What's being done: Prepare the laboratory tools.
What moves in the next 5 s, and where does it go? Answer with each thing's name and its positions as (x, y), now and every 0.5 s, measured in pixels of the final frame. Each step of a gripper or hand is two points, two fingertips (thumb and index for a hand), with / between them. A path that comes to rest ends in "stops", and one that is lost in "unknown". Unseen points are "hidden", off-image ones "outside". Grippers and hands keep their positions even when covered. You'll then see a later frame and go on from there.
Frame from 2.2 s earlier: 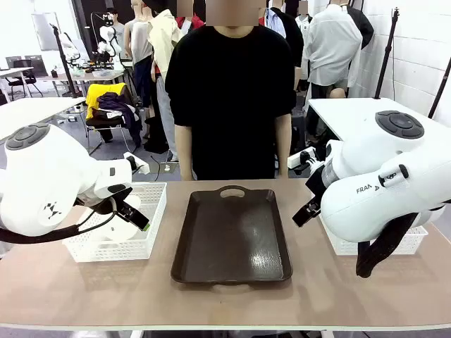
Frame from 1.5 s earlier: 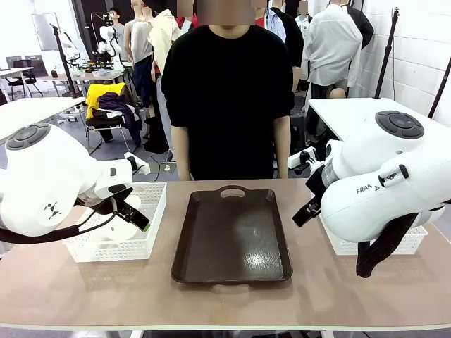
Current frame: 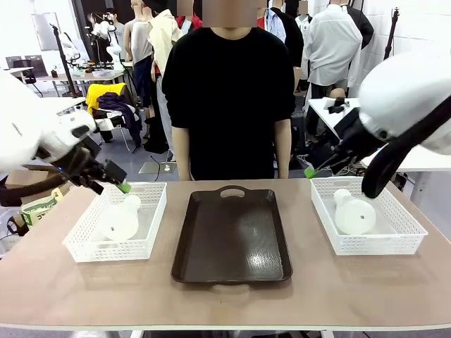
hand on the left: (190, 193)/(186, 202) (190, 193)/(186, 202) (192, 192)/(188, 201) (195, 192)/(191, 201) (210, 183)/(206, 195) (214, 183)/(210, 195) (219, 184)/(215, 196) stops
hand on the right: (279, 191)/(283, 201) (279, 191)/(283, 201) (283, 189)/(288, 199) (289, 187)/(294, 197) (350, 156)/(362, 156) (347, 155)/(357, 160) (344, 153)/(352, 165) (341, 152)/(348, 166) (339, 151)/(346, 165) stops
robot's left gripper: (128, 192)/(102, 192) (105, 156)/(98, 177) (94, 157)/(97, 187) (86, 151)/(92, 183) stops
robot's right gripper: (333, 172)/(308, 175) (345, 161)/(337, 144) (344, 172)/(348, 145) (343, 176)/(347, 148) (344, 173)/(346, 145) (344, 172)/(346, 145) (344, 172)/(346, 145) (344, 172)/(346, 145) (344, 172)/(346, 145) (360, 158)/(349, 135) (372, 148)/(343, 140)

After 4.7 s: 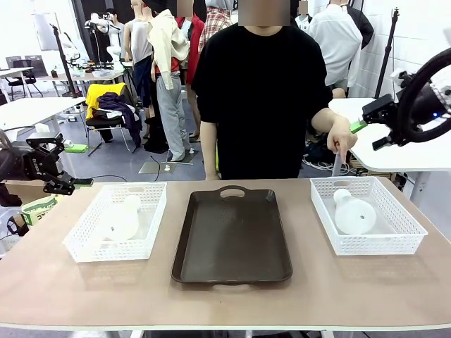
hand on the right: (337, 149)/(343, 164) (338, 149)/(345, 164) (333, 149)/(338, 163) (330, 152)/(335, 163) (312, 170)/(317, 177) (301, 180)/(305, 190) (300, 182)/(303, 193) stops
robot's right gripper: (372, 149)/(352, 131) (367, 162)/(336, 157) (357, 180)/(327, 177) (358, 188)/(328, 187) (361, 194)/(332, 193) (363, 199)/(334, 199) (359, 202)/(334, 201) (353, 203)/(337, 203) stops

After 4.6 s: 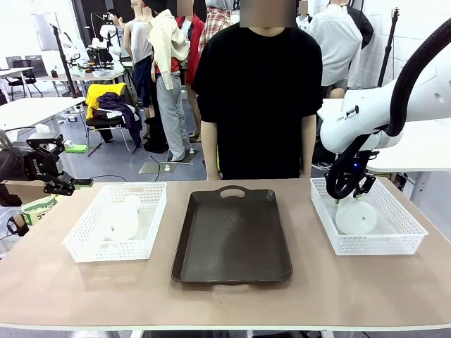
translucent white conical flask: (354, 212) (354, 212) (354, 212) (357, 210) (368, 201) (379, 191) (387, 182) (380, 173) (337, 147) (288, 142) (262, 154)
hand on the left: (219, 185)/(216, 197) (220, 185)/(216, 197) (220, 185)/(216, 197) (221, 183)/(217, 196) (223, 174)/(218, 188) (224, 166)/(219, 180) (225, 158)/(220, 173) (224, 157)/(219, 171) (222, 156)/(217, 171) (212, 157)/(206, 167) (201, 142)/(187, 133)
robot's right gripper: (355, 203)/(339, 203) (354, 203)/(339, 203) (354, 203)/(339, 203) (356, 202)/(340, 201) (378, 185)/(361, 184) (387, 169)/(369, 167) (386, 173)/(369, 171) (383, 167)/(365, 166) (333, 128)/(318, 129) (272, 118)/(261, 121) (247, 146)/(238, 150)

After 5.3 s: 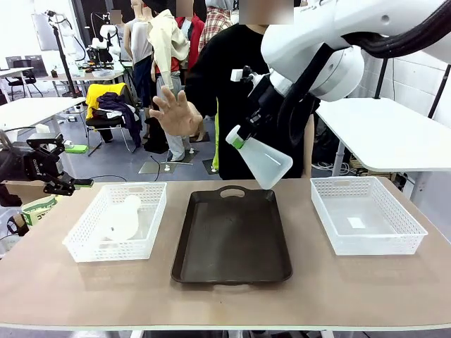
translucent white conical flask: (262, 156) (262, 156) (262, 155) (262, 155) (262, 155) (262, 155) (262, 155) (262, 155) (262, 155) (254, 154) (233, 152)
hand on the left: (206, 119)/(182, 92) (207, 119)/(184, 91) (208, 118)/(186, 90) (206, 122)/(188, 92) (191, 118)/(179, 121) (175, 114)/(169, 150) (192, 128)/(178, 134) (200, 138)/(180, 130) (197, 143)/(178, 139) (196, 152)/(181, 150) (199, 167)/(189, 172)
robot's right gripper: (246, 140)/(237, 145) (245, 139)/(237, 143) (246, 139)/(237, 143) (246, 139)/(237, 143) (246, 139)/(237, 143) (246, 139)/(237, 143) (246, 139)/(237, 143) (246, 139)/(237, 143) (246, 139)/(237, 143) (242, 145)/(234, 150) (216, 131)/(208, 137)

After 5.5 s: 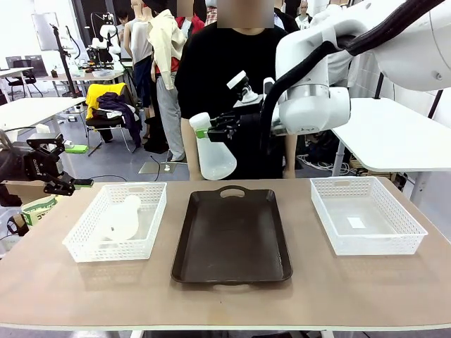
translucent white conical flask: (213, 149) (215, 155) (214, 167) (217, 186) (219, 195) (220, 198) stops
hand on the left: (202, 182)/(197, 193) (197, 185)/(193, 196) (194, 187)/(190, 198) (193, 189)/(189, 199) (195, 188)/(191, 198) (197, 187)/(193, 198) (197, 187)/(193, 198) (196, 188)/(192, 199) stops
robot's right gripper: (206, 126)/(199, 134) (208, 130)/(201, 137) (206, 143)/(202, 153) (213, 166)/(209, 175) (218, 174)/(213, 182) (218, 175)/(213, 184) (225, 172)/(216, 186) (229, 170)/(220, 184) (229, 169)/(220, 183) (229, 169)/(221, 183) (264, 162)/(254, 174)

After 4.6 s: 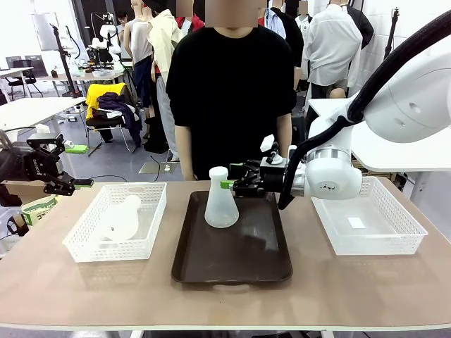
hand on the left: (194, 188)/(190, 199) (193, 187)/(189, 198) (178, 180)/(173, 189) (133, 170)/(126, 168) (144, 162)/(134, 170) (149, 159)/(137, 173) (151, 158)/(139, 171) (152, 158)/(140, 170) (156, 154)/(144, 168) (158, 155)/(146, 169) (161, 156)/(149, 170)
hand on the right: (280, 185)/(283, 196) (279, 184)/(283, 195) (281, 182)/(285, 194) (289, 179)/(292, 191) (295, 179)/(299, 190) (299, 181)/(302, 192) stops
robot's left gripper: (86, 151)/(92, 183) (86, 151)/(92, 183) (86, 151)/(92, 183) (86, 151)/(92, 183) (86, 151)/(92, 183) (86, 151)/(92, 183) (86, 151)/(92, 183) (83, 135)/(79, 157) (111, 170)/(91, 174) (128, 186)/(104, 186) (142, 194)/(117, 194)
robot's right gripper: (232, 167)/(223, 182) (277, 161)/(267, 171) (335, 143)/(319, 150) (340, 141)/(323, 147) stops

